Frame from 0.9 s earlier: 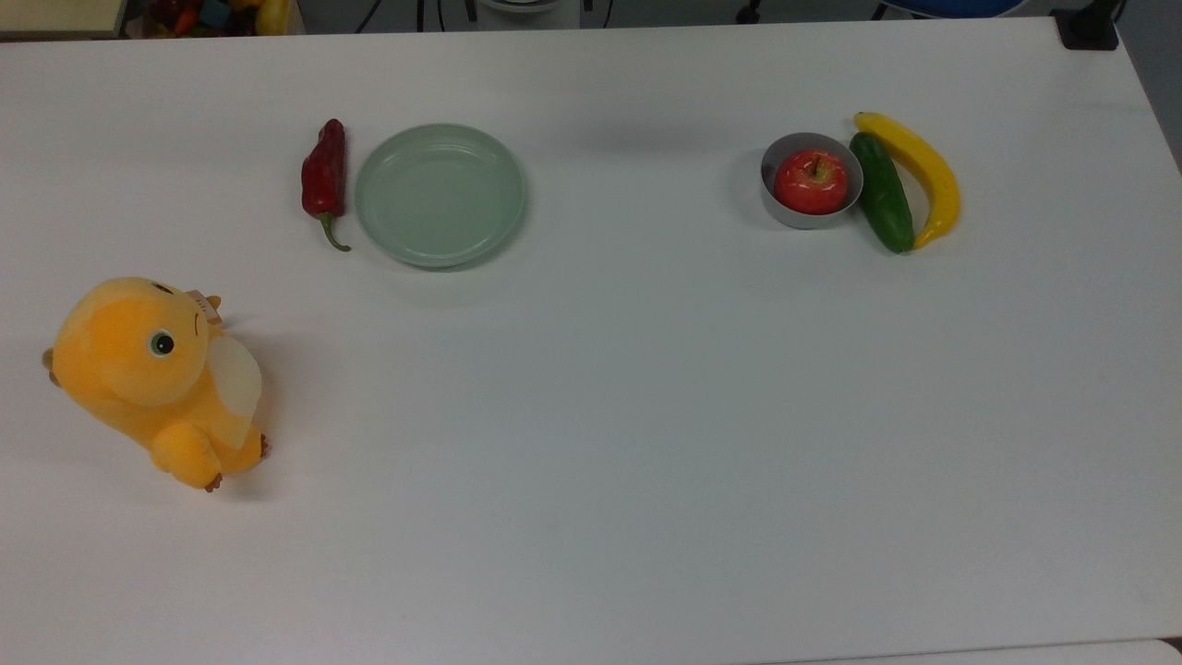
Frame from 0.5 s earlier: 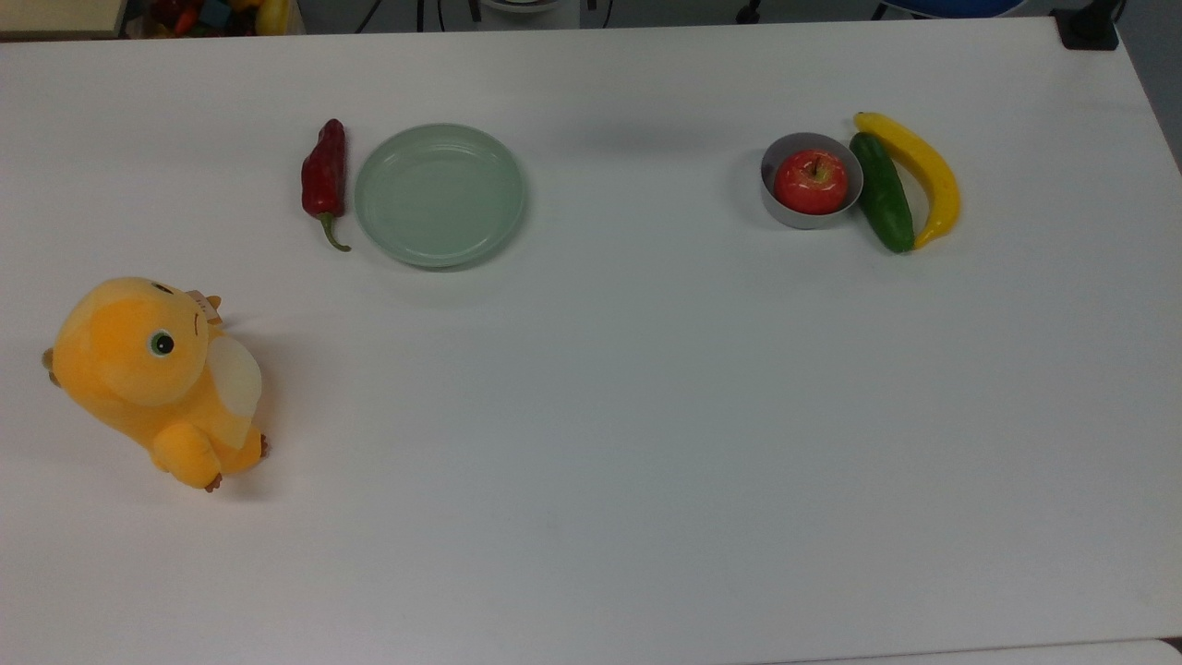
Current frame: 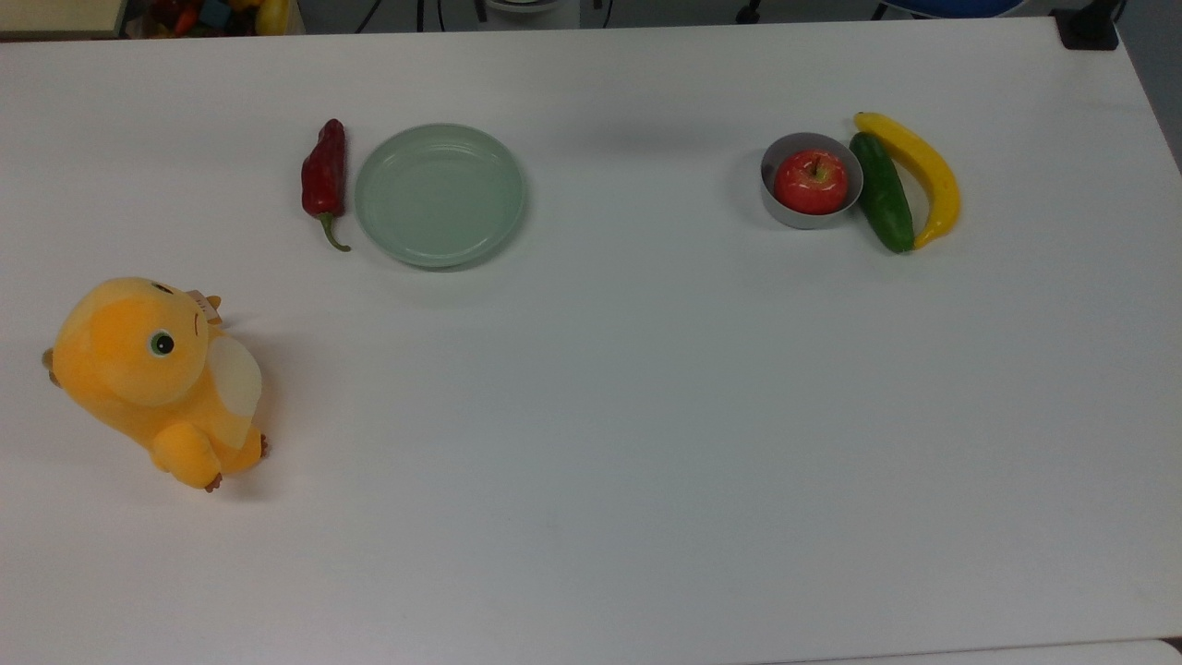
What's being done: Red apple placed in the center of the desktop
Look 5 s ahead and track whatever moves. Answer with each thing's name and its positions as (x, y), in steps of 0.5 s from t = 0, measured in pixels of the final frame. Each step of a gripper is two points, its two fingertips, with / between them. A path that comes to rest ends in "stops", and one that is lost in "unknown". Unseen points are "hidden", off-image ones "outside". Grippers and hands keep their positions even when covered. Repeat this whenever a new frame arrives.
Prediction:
red apple: (811, 183) (811, 183) (811, 183) (811, 183) (811, 183) (811, 183) (811, 183) (812, 184) (813, 185) (817, 175) (818, 134)
gripper: (486, 18)/(591, 8) (619, 21)/outside (734, 14)/outside (762, 54)/(846, 20) (776, 89)/(854, 58) (785, 131)/(860, 103) (782, 168)/(854, 140) (782, 181)/(847, 153) (789, 181)/(841, 158) (792, 175)/(845, 152) (799, 133)/(855, 110)

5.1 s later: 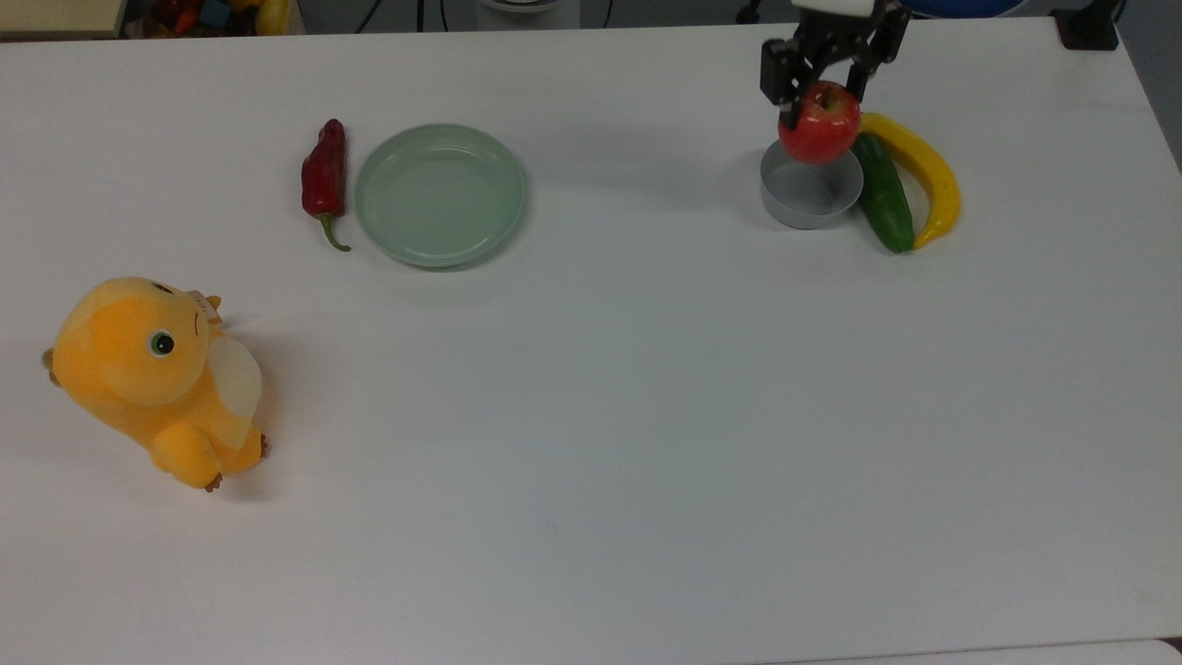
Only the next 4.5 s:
red apple: (818, 122) (745, 93) (629, 112) (592, 191) (589, 252) (587, 279) stops
gripper: (794, 122)/(853, 99) (721, 88)/(787, 70) (591, 106)/(661, 86) (552, 187)/(619, 169) (555, 245)/(618, 229) (554, 271)/(614, 256) (547, 270)/(618, 253) (538, 223)/(621, 211) (502, 101)/(597, 90) outside

